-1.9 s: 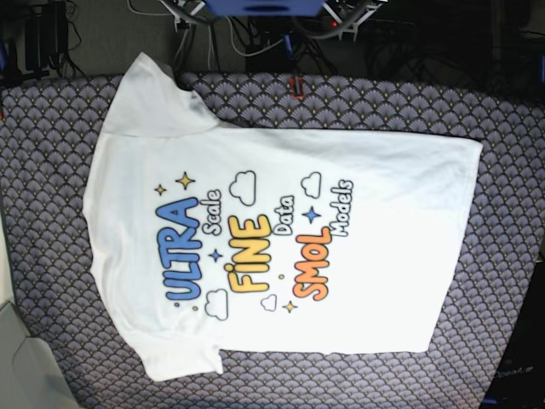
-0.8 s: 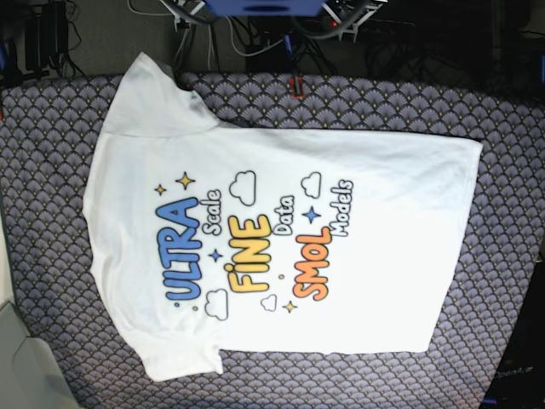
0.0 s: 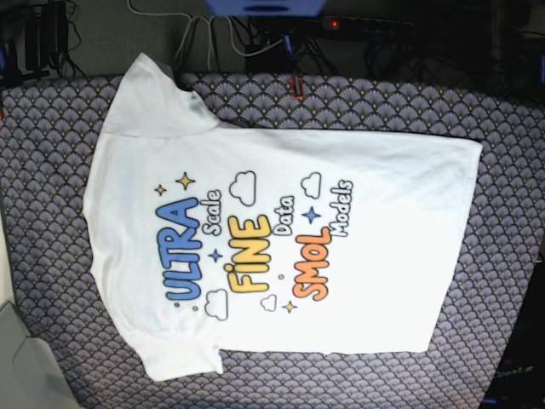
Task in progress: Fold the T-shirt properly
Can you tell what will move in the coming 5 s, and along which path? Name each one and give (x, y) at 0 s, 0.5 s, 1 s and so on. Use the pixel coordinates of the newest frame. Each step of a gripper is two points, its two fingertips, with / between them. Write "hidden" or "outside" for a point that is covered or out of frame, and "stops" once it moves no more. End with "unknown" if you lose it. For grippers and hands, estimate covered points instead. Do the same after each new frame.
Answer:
robot's left gripper: outside (371, 26)/(371, 26) (414, 88)/(386, 83) (443, 95)/(415, 93) (453, 95)/(425, 94) (453, 96)/(425, 94) (455, 110)/(427, 109) (488, 122)/(460, 127) (480, 139)/(452, 146) (493, 134)/(471, 146) (486, 135)/(465, 149)
robot's right gripper: outside (138, 17)/(137, 17) (140, 75)/(118, 78) (135, 112)/(116, 114) (127, 103)/(109, 103) (133, 95)/(116, 96) (131, 91)/(125, 91) (135, 92)/(133, 92) (136, 94)/(134, 94) (136, 96)/(134, 96) (137, 99)/(135, 99)

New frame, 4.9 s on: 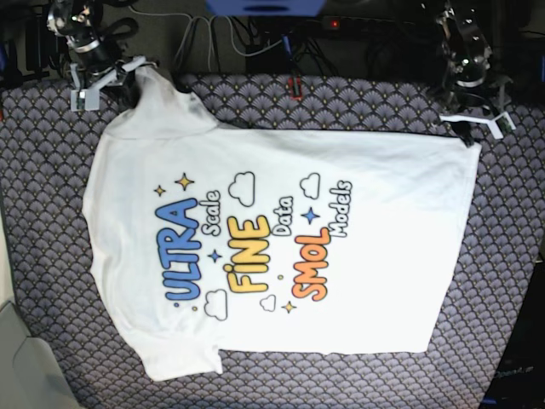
robot's left gripper: (487, 134)/(465, 147) (485, 137)/(464, 150) (482, 139)/(461, 153) (477, 150)/(455, 164) (466, 147)/(465, 147) (476, 142)/(475, 142) (481, 153)/(480, 154) (485, 153)/(484, 153) (484, 151)/(483, 152) stops
robot's right gripper: (137, 99)/(135, 99) (135, 99)/(134, 99) (135, 99)/(134, 99) (134, 102)/(133, 102) (132, 102)/(130, 102) (112, 96)/(110, 97) (112, 122)/(111, 123) (130, 109)/(110, 113) (128, 102)/(109, 105) (130, 94)/(111, 96) (134, 98)/(116, 99)

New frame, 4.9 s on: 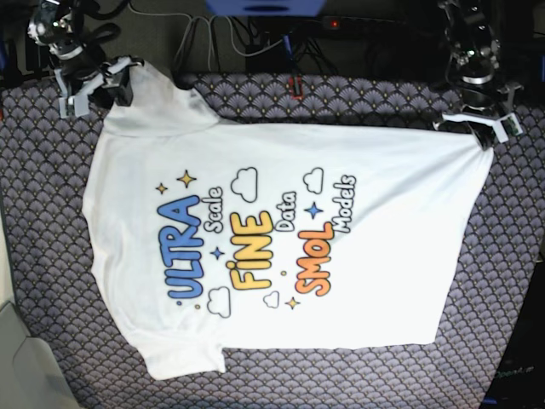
white printed T-shirt: (271, 230) (271, 230) (272, 231) (270, 234) (265, 263) (264, 272) stops
robot's left gripper: (484, 147)/(483, 148) (484, 147)/(483, 148) (485, 149)/(484, 150) (475, 173)/(474, 174) (480, 231)/(479, 231) (473, 257)/(473, 257) (466, 270)/(465, 270) (466, 279)/(465, 279) (466, 280)/(465, 280) (480, 270)/(452, 275) (478, 234)/(449, 238)
robot's right gripper: (133, 98)/(114, 99) (140, 99)/(133, 100) (135, 97)/(133, 98) (120, 139)/(119, 139) (102, 193)/(101, 194) (111, 235)/(110, 235) (125, 257)/(124, 257) (131, 261)/(130, 261) (142, 263)/(140, 264) (146, 258)/(130, 268) (129, 258)/(103, 270)

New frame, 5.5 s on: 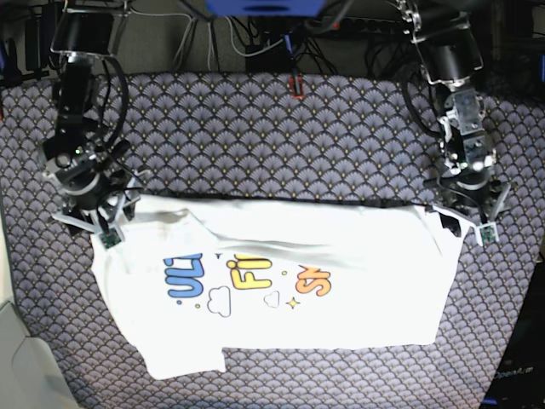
white printed T-shirt: (264, 275) (264, 275) (264, 275) (264, 275) (264, 275) (264, 272) (262, 258) (251, 234) (237, 210) (238, 198) (238, 194)
robot's left gripper: (484, 228)/(456, 236) (474, 224)/(447, 231) (458, 230)/(456, 231) (461, 230)/(459, 230) (461, 230)/(459, 230) (461, 229)/(459, 230) (461, 208)/(460, 208) (454, 183)/(452, 183) (445, 158)/(443, 159) (449, 137)/(447, 138) (449, 132)/(447, 132)
robot's right gripper: (131, 217)/(104, 230) (129, 212)/(103, 226) (121, 210)/(96, 222) (102, 210)/(78, 219) (111, 202)/(87, 211) (96, 205)/(95, 206) (86, 192)/(85, 193) (59, 162)/(57, 163) (49, 130)/(47, 130) (49, 124)/(47, 125) (49, 118)/(48, 118)

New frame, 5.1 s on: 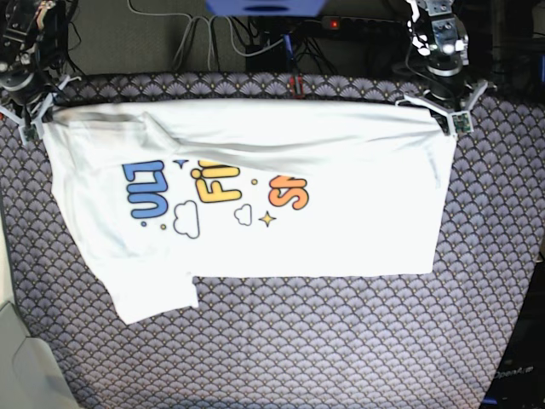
robot's left gripper: (449, 132)/(447, 133) (465, 134)/(441, 138) (470, 137)/(445, 141) (491, 185)/(465, 189) (484, 229)/(457, 231) (468, 247)/(444, 252) (461, 271)/(437, 276) (460, 269)/(436, 274) (460, 269)/(437, 274) (460, 269)/(436, 274) (456, 277)/(433, 282)
robot's right gripper: (49, 117)/(48, 118) (55, 116)/(38, 121) (46, 124)/(22, 131) (47, 112)/(22, 120) (43, 164)/(16, 170) (71, 246)/(46, 252) (100, 272)/(78, 275) (106, 262)/(84, 263) (103, 262)/(81, 263) (106, 252)/(84, 253) (96, 252)/(94, 252)

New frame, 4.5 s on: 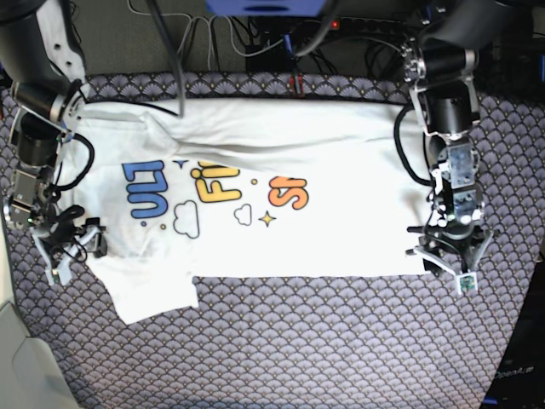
white printed T-shirt: (238, 193) (238, 193) (238, 193) (238, 193) (237, 193) (237, 193) (238, 184) (240, 171) (239, 158) (238, 150) (238, 149)
robot's left gripper: (460, 269)/(436, 274) (456, 277)/(433, 282) (446, 273)/(423, 277) (443, 270)/(420, 275) (434, 268)/(412, 272) (421, 267)/(420, 267) (430, 258)/(429, 258) (437, 237)/(435, 237) (439, 197)/(438, 197) (448, 191)/(447, 191) (446, 172)/(437, 173)
robot's right gripper: (106, 252)/(84, 253) (96, 252)/(94, 252) (98, 248)/(96, 248) (98, 247)/(96, 248) (101, 249)/(100, 249) (96, 250)/(94, 250) (80, 240)/(78, 240) (59, 214)/(57, 215) (56, 172)/(54, 172) (58, 153)/(56, 154) (61, 143)/(59, 143)

